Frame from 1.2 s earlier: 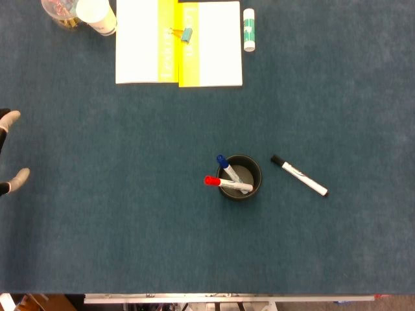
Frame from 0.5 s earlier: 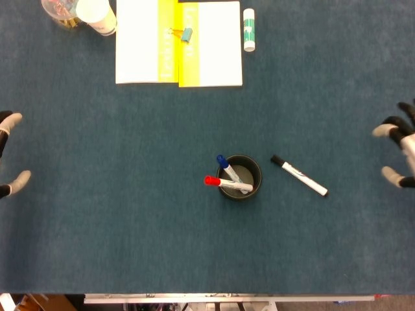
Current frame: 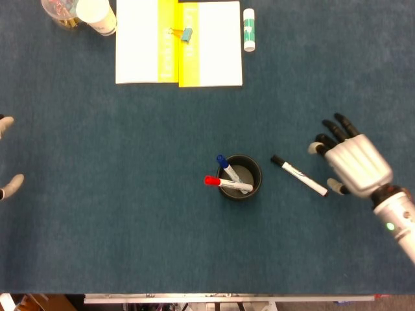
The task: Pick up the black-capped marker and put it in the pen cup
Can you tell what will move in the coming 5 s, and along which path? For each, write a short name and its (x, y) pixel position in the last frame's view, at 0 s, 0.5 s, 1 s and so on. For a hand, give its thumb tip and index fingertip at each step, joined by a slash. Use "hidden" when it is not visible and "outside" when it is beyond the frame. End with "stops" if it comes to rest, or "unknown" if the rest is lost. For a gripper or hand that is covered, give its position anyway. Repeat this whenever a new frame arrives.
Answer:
black-capped marker: (300, 176) (300, 176) (301, 176) (305, 175) (309, 170) (309, 169) (307, 171) (306, 174) (306, 175) (305, 172) (304, 165)
left robot hand: (22, 176)/(12, 119) (22, 178)/(12, 121) (20, 178)/(10, 121) (18, 178)/(9, 122) (17, 179)/(6, 122) (17, 179)/(6, 123) (15, 180)/(5, 123) (12, 181)/(2, 124) (10, 182)/(1, 125) stops
right robot hand: (329, 181)/(311, 151) (311, 187)/(293, 159) (307, 187)/(288, 160) (313, 184)/(295, 158) (316, 178)/(299, 155) (313, 174)/(296, 153) (301, 178)/(284, 159) (295, 180)/(279, 164) (291, 179)/(276, 164) (288, 177)/(274, 166) (288, 175)/(277, 165)

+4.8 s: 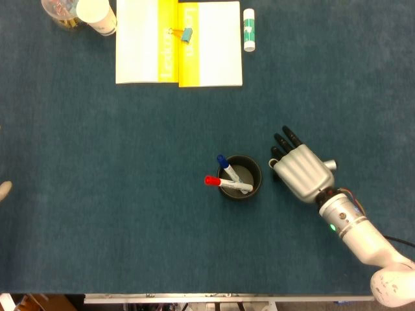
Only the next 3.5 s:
black-capped marker: (305, 170) (303, 158) (268, 166) (238, 180) stops
left robot hand: (10, 183)/(0, 127) (10, 183)/(0, 128) (12, 182)/(2, 125) (10, 184)/(0, 127) (8, 184)/(0, 127) (13, 181)/(3, 124) (19, 175)/(11, 118) (24, 173)/(16, 116)
right robot hand: (287, 177)/(274, 167) (290, 173)/(281, 161) (259, 179)/(250, 174) (237, 195)/(227, 188) (234, 189)/(221, 174) (253, 184)/(232, 141) (337, 154)/(324, 111) (379, 144)/(373, 102)

